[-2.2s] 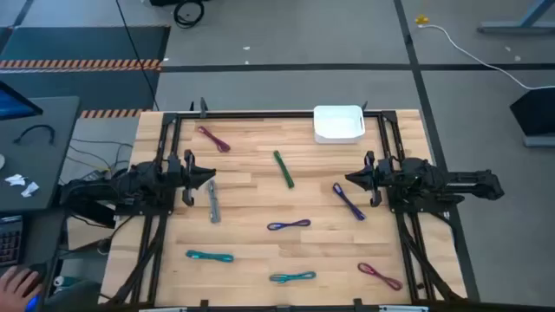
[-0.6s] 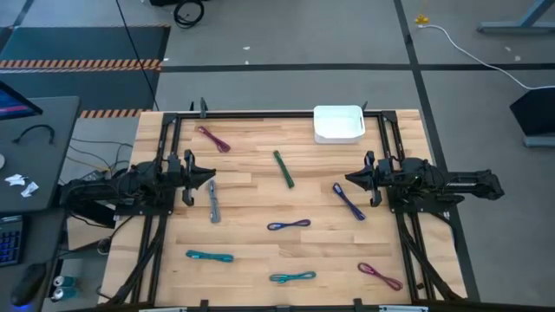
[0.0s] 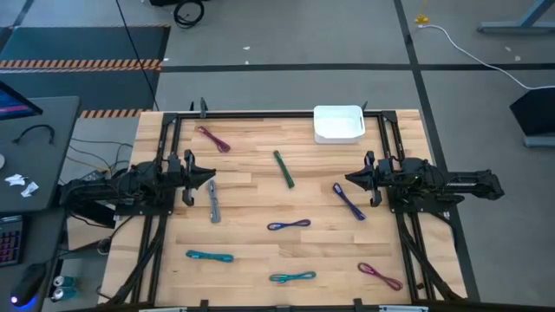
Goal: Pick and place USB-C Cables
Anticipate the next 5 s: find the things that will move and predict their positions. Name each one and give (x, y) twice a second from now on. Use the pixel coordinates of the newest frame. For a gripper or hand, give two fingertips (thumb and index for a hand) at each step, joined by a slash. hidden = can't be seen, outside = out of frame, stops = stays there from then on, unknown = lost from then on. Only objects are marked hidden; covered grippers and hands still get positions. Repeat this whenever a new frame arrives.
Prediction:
maroon coiled cable: (215, 140) (215, 140) (215, 140) (215, 140) (215, 140) (215, 140) (215, 140) (222, 138) (244, 131) (263, 122) (264, 121)
robot's left gripper: (216, 172)/(216, 174) (216, 172)/(216, 174) (212, 168)/(212, 169) (212, 156)/(212, 156) (218, 136)/(218, 136) (205, 138)/(215, 137) (207, 138)/(219, 133) (217, 137)/(219, 137) (255, 123)/(256, 123) (268, 120)/(268, 120) (268, 119)/(268, 120)
robot's right gripper: (345, 177)/(345, 176) (345, 177)/(345, 176) (345, 173)/(345, 172) (348, 168)/(348, 167) (398, 127)/(399, 126) (386, 117)/(386, 117) (380, 122)/(379, 122) (352, 129)/(352, 129) (339, 113)/(339, 113) (300, 103)/(300, 101) (276, 110)/(278, 103)

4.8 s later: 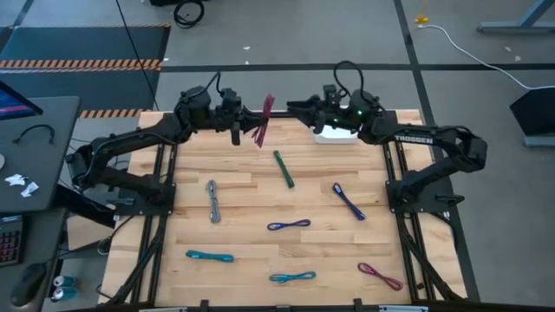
maroon coiled cable: (264, 121) (265, 121) (300, 106) (327, 103) (340, 118) stops
grey coiled cable: (213, 201) (213, 201) (213, 201) (213, 201) (213, 201) (213, 201) (213, 201) (213, 201) (214, 201) (220, 197) (247, 169)
robot's left gripper: (268, 119)/(268, 120) (268, 117)/(268, 118) (266, 115)/(267, 119) (262, 118)/(265, 124) (262, 117)/(265, 123) (263, 118)/(266, 124) (259, 127)/(263, 130) (207, 174)/(213, 174) (205, 194)/(219, 190) (214, 185)/(217, 184) (256, 149)/(258, 150)
robot's right gripper: (287, 109)/(287, 104) (266, 110)/(266, 103) (274, 92)/(274, 91) (328, 108)/(328, 107) (329, 120)/(329, 119) (329, 120)/(329, 115) (325, 109)/(329, 103) (326, 132)/(328, 126) (324, 131)/(327, 125) (333, 119)/(336, 113) (328, 125)/(329, 121)

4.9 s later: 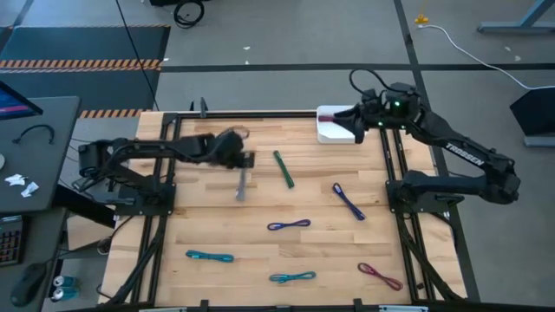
grey coiled cable: (242, 179) (270, 127) (273, 120) (277, 117) (327, 101) (335, 113) (336, 127) stops
hand on the right: outside outside outside outside outside (390, 301)/(394, 286) (382, 291)/(384, 276) (384, 290)/(389, 271) outside outside outside
robot's left gripper: (246, 162)/(248, 162) (272, 106)/(273, 107) (274, 99)/(276, 101) (276, 101)/(279, 103) (267, 104)/(273, 109) (268, 105)/(273, 110) (269, 107)/(274, 113) (269, 107)/(274, 112) (266, 116)/(271, 121) (279, 152)/(279, 158) (286, 162)/(283, 174)
robot's right gripper: (332, 121)/(333, 117) (300, 137)/(300, 130) (272, 126)/(273, 118) (275, 119)/(275, 118) (330, 107)/(330, 106) (340, 116)/(340, 115) (341, 126)/(341, 125) (341, 124)/(341, 118) (335, 107)/(339, 102) (337, 142)/(339, 138) (336, 148)/(339, 145)

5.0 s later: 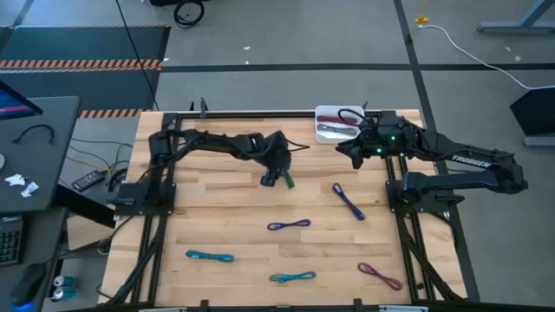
green coiled cable: (284, 169) (284, 170) (306, 148) (306, 147) (309, 146) (352, 114) (342, 120) (337, 124) stops
robot's left gripper: (286, 162)/(283, 174) (284, 170)/(284, 171) (296, 151)/(296, 152) (297, 150)/(297, 152) (296, 150)/(297, 153) (285, 136)/(289, 144) (280, 126)/(283, 132) (282, 130)/(285, 137) (282, 130)/(286, 136) (245, 148)/(249, 154) (223, 174)/(224, 182)
robot's right gripper: (336, 148)/(339, 145) (336, 151)/(338, 147) (312, 155)/(313, 146) (303, 156)/(303, 143) (309, 149)/(309, 148) (355, 118)/(355, 118) (337, 118)/(337, 118) (338, 121)/(339, 119) (341, 110)/(346, 104) (333, 115)/(336, 110) (328, 149)/(331, 144)

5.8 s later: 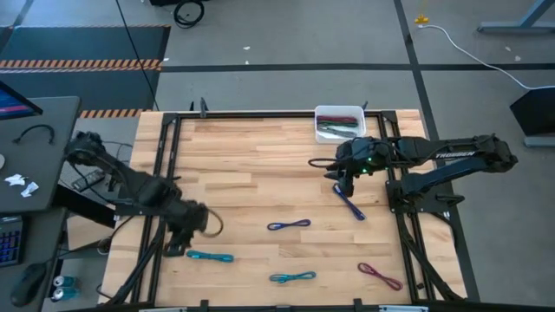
teal coiled cable: (210, 256) (210, 256) (210, 256) (232, 240) (286, 168) (288, 144) (289, 121) (290, 97) (290, 96) (315, 75) (332, 106)
robot's left gripper: (192, 239)/(190, 248) (198, 249)/(194, 266) (209, 255)/(210, 264) (233, 242)/(234, 243) (285, 171)/(286, 173) (299, 111)/(300, 112) (294, 101)/(295, 103) (292, 98)/(293, 100) (291, 98)/(292, 101) (280, 95)/(283, 104) (272, 99)/(276, 108)
robot's right gripper: (325, 177)/(327, 170) (328, 192)/(329, 185) (339, 183)/(339, 176) (355, 174)/(354, 168) (345, 143)/(346, 137) (314, 112)/(318, 105) (290, 97)/(296, 86) (292, 95)/(294, 87) (292, 93)/(292, 92) (318, 71)/(318, 71) (329, 110)/(329, 110)

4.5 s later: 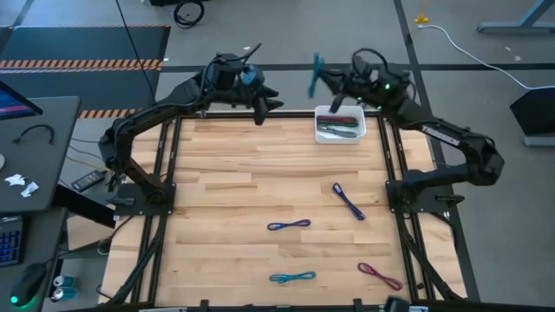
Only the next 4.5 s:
teal coiled cable: (315, 75) (332, 106) (337, 121) (338, 127) stops
dark blue coiled cable: (349, 201) (349, 201) (349, 201) (349, 201) (349, 201) (349, 201) (349, 201) (337, 180) (331, 127) (337, 120)
robot's left gripper: (280, 95)/(283, 104) (272, 99)/(276, 108) (272, 101)/(276, 107) (273, 103)/(277, 110) (250, 108)/(253, 116) (247, 114)/(250, 122) (244, 118)/(247, 126) (244, 118)/(247, 126) (251, 109)/(254, 118) (251, 101)/(255, 109)
robot's right gripper: (318, 71)/(318, 71) (329, 110)/(329, 110) (332, 124)/(332, 124) (337, 124)/(338, 117) (329, 158)/(331, 153) (347, 200)/(355, 196) (342, 208)/(346, 202) (336, 193)/(337, 192) (324, 119)/(325, 118) (335, 118)/(335, 117)

